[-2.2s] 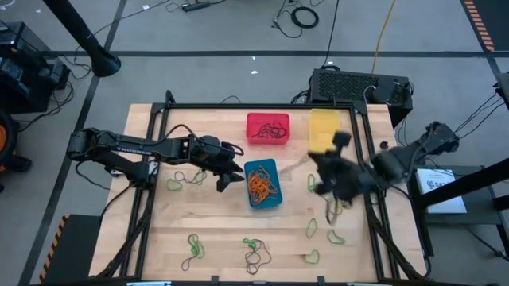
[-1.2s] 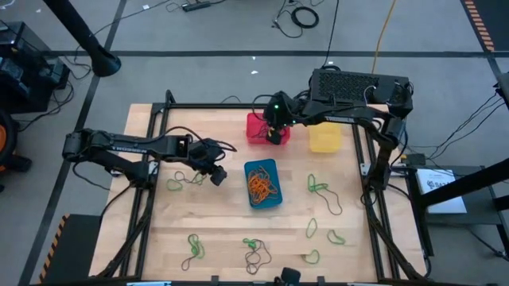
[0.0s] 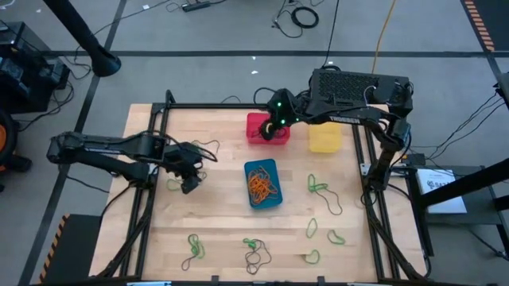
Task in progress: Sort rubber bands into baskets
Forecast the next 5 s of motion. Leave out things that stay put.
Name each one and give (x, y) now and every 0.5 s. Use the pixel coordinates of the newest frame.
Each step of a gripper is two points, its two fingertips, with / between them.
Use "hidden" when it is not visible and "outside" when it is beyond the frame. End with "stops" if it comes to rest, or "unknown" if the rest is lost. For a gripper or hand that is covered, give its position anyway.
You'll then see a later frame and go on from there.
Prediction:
black rubber band: (259, 256) (259, 256) (259, 256) (259, 256) (259, 256) (258, 258) (252, 257) (249, 228) (252, 177) (263, 125) (266, 128)
robot's left gripper: (198, 172)/(201, 180) (194, 177)/(197, 185) (209, 177)/(211, 185) (207, 179)/(209, 187) (204, 180)/(205, 188) (204, 178)/(206, 186) (205, 176)/(207, 185) (208, 175)/(209, 184) (209, 174)/(211, 182) (208, 170)/(213, 176) (207, 163)/(213, 168)
robot's right gripper: (258, 128)/(262, 125) (243, 200)/(242, 194) (265, 264)/(260, 257) (257, 263)/(253, 257) (262, 261)/(258, 255) (258, 259)/(258, 259) (253, 255)/(253, 255) (250, 231)/(250, 231) (257, 162)/(257, 162) (270, 113)/(270, 113) (272, 121)/(272, 121)

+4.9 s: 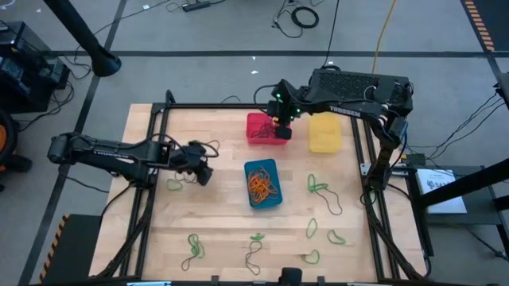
black rubber band: (328, 200) (328, 200) (328, 200) (328, 200) (328, 200) (328, 200) (327, 201) (325, 202) (322, 203) (313, 164) (282, 129)
robot's left gripper: (208, 164)/(213, 170) (207, 160)/(213, 166) (207, 163)/(212, 169) (209, 166)/(213, 174) (221, 166)/(224, 173) (232, 172)/(235, 179) (234, 169)/(237, 175) (233, 169)/(237, 175) (233, 167)/(237, 173) (233, 169)/(236, 174) (203, 173)/(208, 179)
robot's right gripper: (274, 121)/(274, 121) (267, 118)/(267, 117) (266, 121)/(268, 117) (294, 154)/(296, 150) (313, 193)/(315, 188) (322, 202)/(325, 198) (322, 199)/(325, 194) (324, 201)/(325, 201) (322, 197)/(322, 197) (307, 157)/(307, 157) (277, 117)/(277, 117)

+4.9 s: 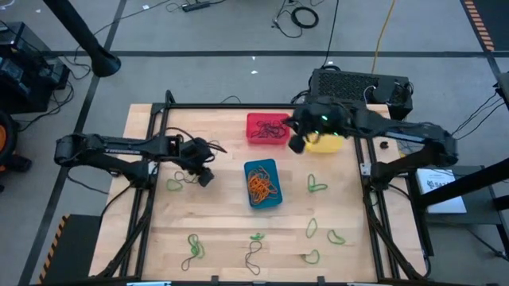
black rubber band: (286, 130) (266, 128) (268, 129) stops
robot's left gripper: (209, 173)/(214, 178) (183, 173)/(190, 177) (185, 171)/(191, 176) (184, 172)/(190, 178) (185, 172)/(190, 179) (193, 171)/(196, 180) (193, 172)/(196, 180) (193, 172)/(196, 181) stops
robot's right gripper: (281, 121)/(282, 121) (271, 119)/(271, 119) (269, 123)/(270, 122) (253, 127)/(256, 123) (249, 210)/(245, 204) (249, 261)/(244, 255) (249, 263)/(245, 258) (248, 255)/(247, 254) (259, 246)/(259, 246) (256, 205)/(256, 204) (259, 138)/(259, 138)

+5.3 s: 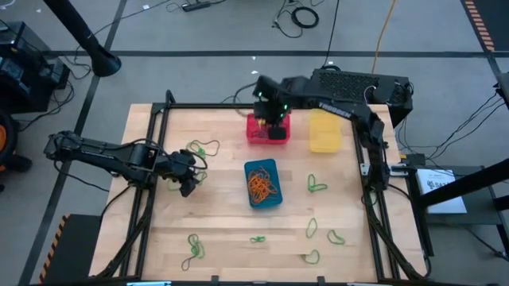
robot's left gripper: (196, 175)/(199, 182) (199, 152)/(204, 158) (193, 136)/(199, 140) (186, 128)/(192, 134) (185, 131)/(189, 139) (181, 144)/(186, 151) (177, 147)/(181, 153) stops
robot's right gripper: (266, 121)/(266, 121) (273, 121)/(273, 121) (273, 116)/(273, 116) (271, 118)/(273, 115) (243, 135)/(245, 132) (208, 163)/(209, 157) (195, 180)/(195, 175) (200, 183)/(199, 177) (202, 183)/(202, 178) (202, 178)/(202, 173) (206, 178)/(206, 178)

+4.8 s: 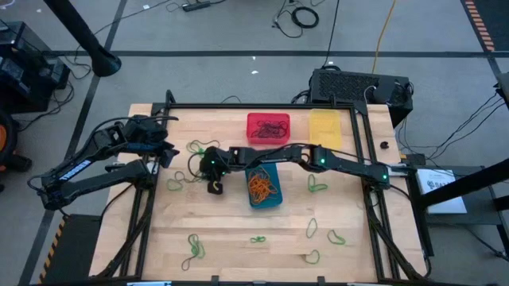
black rubber band: (189, 177) (191, 174) (195, 162) (225, 137) (257, 123) (260, 123) (261, 127) hidden hidden (266, 130) (266, 130)
robot's right gripper: (205, 177)/(205, 175) (197, 175)/(197, 175) (191, 158)/(191, 158) (233, 131)/(233, 131) (264, 114)/(264, 114) (266, 108)/(266, 108) (263, 119)/(263, 119) (263, 123)/(265, 119) (216, 133)/(218, 128) (202, 157)/(203, 152) (213, 157)/(214, 152)

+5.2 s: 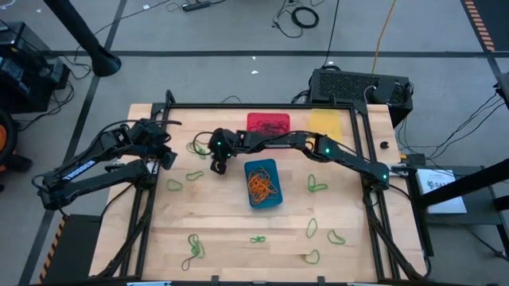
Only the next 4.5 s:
black rubber band: (207, 148) (209, 147) (226, 136) (247, 126) (255, 130) (256, 132) (257, 131) (258, 131) hidden (258, 131)
green rubber band: (195, 149) (201, 151) (213, 151) (218, 148) stops
robot's left gripper: (171, 150)/(177, 155) (179, 149)/(185, 153) (182, 151)/(187, 155) (186, 148)/(191, 152) (187, 147)/(192, 151) (187, 147)/(192, 151) (188, 147)/(192, 151) (200, 158)/(202, 162) (213, 181)/(215, 185) (214, 227)/(213, 234)
robot's right gripper: (216, 158)/(217, 154) (217, 157)/(217, 157) (221, 122)/(221, 122) (255, 113)/(255, 113) (267, 122)/(267, 122) (272, 130)/(272, 129) (266, 129)/(269, 125) (242, 149)/(244, 144) (236, 181)/(235, 175) (232, 207)/(232, 201)

